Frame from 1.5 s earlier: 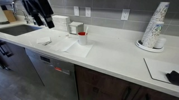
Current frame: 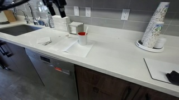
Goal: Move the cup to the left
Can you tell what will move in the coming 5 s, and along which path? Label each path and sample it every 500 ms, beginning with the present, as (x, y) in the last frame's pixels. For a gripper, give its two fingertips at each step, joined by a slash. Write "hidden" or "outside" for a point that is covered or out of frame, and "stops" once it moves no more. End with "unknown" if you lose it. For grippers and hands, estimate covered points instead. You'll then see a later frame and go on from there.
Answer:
white cup with red interior: (83, 39) (83, 39) (83, 39) (83, 39) (83, 39) (83, 39) (83, 39) (83, 39) (82, 39) (81, 35) (73, 32)
gripper: (64, 17)/(55, 16) (77, 22)/(69, 20) (82, 30)/(77, 27) (83, 31)/(78, 28) (83, 32)/(78, 28) (84, 36)/(79, 32) (85, 38)/(81, 34) (85, 39)/(83, 37) (84, 39)/(84, 39) (85, 35)/(84, 34) (77, 32)/(76, 31)

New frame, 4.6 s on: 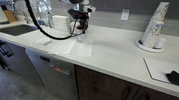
white cup with red interior: (81, 34) (71, 32) (66, 33) (65, 34) (64, 37) (64, 38) (66, 37) (69, 36) (70, 36) stops
white paper towel sheet: (72, 48) (72, 48) (72, 48) (72, 48) (72, 48) (73, 48) (74, 47) (75, 47) stops
gripper: (84, 34)/(84, 33) (74, 32)/(74, 31) (69, 32)/(68, 32) (68, 34)/(67, 33) (68, 35)/(67, 35) (68, 37)/(67, 37) (69, 37)/(69, 36) (72, 36)/(72, 36) (73, 36)/(73, 35) (73, 35)/(71, 34) (74, 32)/(69, 28)

